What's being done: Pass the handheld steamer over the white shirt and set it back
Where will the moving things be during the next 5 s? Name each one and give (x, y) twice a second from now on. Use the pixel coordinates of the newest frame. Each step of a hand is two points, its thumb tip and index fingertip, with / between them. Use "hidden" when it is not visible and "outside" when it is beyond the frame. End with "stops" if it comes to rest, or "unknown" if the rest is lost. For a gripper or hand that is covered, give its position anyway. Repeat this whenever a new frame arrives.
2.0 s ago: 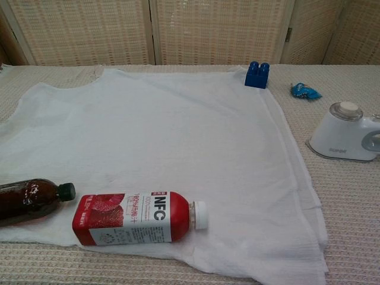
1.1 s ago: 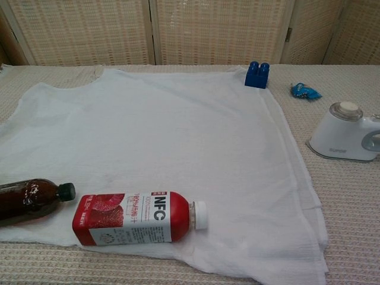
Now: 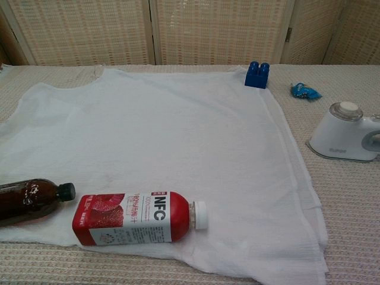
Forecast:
white handheld steamer: (349, 133) (349, 133) (348, 135) (340, 121) (306, 77) (261, 93) (240, 112) (243, 121) (268, 111) (255, 93) (235, 103)
left robot hand: outside outside outside outside (31, 134)/(59, 101) (121, 155)/(133, 143) (141, 170)/(156, 147) (142, 179)/(159, 152) stops
right robot hand: outside (378, 142)/(373, 114) (371, 141)/(369, 118) (360, 129)/(363, 105) (321, 85)/(315, 57) (271, 97)/(266, 71) (247, 115)/(243, 92) (249, 124)/(245, 101) (275, 115)/(271, 92) (261, 98)/(259, 73) (241, 105)/(238, 83)

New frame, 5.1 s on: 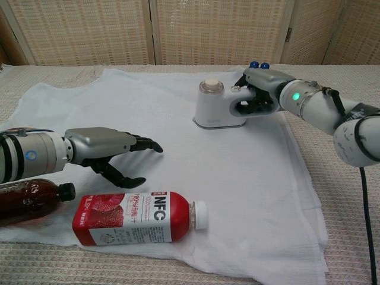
white handheld steamer: (230, 105) (270, 99) (261, 102) (235, 119) (232, 141) (246, 166) (276, 177) (255, 131) (245, 135) (301, 123) (347, 120)
left robot hand: (145, 179)/(162, 151) (147, 179)/(163, 151) (146, 176)/(162, 148) (145, 175)/(160, 148) (148, 178)/(163, 150) (150, 179)/(165, 151) (151, 177)/(166, 149) (151, 173)/(165, 146) (148, 175)/(163, 148) (144, 158)/(159, 131) (132, 132)/(146, 104)
right robot hand: (237, 107)/(234, 85) (277, 102)/(274, 82) (269, 105)/(264, 82) (244, 122)/(238, 97) (243, 142)/(234, 118) (265, 164)/(250, 141) (295, 175)/(279, 150) (269, 135)/(260, 109) (259, 134)/(249, 112) (318, 124)/(310, 103) (369, 126)/(362, 97)

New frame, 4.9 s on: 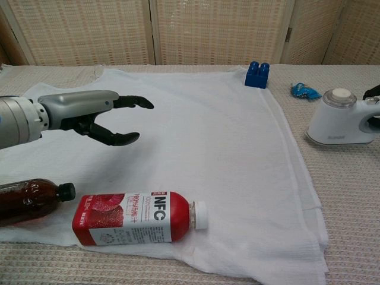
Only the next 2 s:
white handheld steamer: (347, 118) (346, 127) stops
left robot hand: (138, 135)/(153, 107) (109, 119)/(118, 88) (46, 109)/(52, 64) outside outside
right robot hand: (369, 121)/(363, 99) (372, 144)/(355, 90) outside outside outside

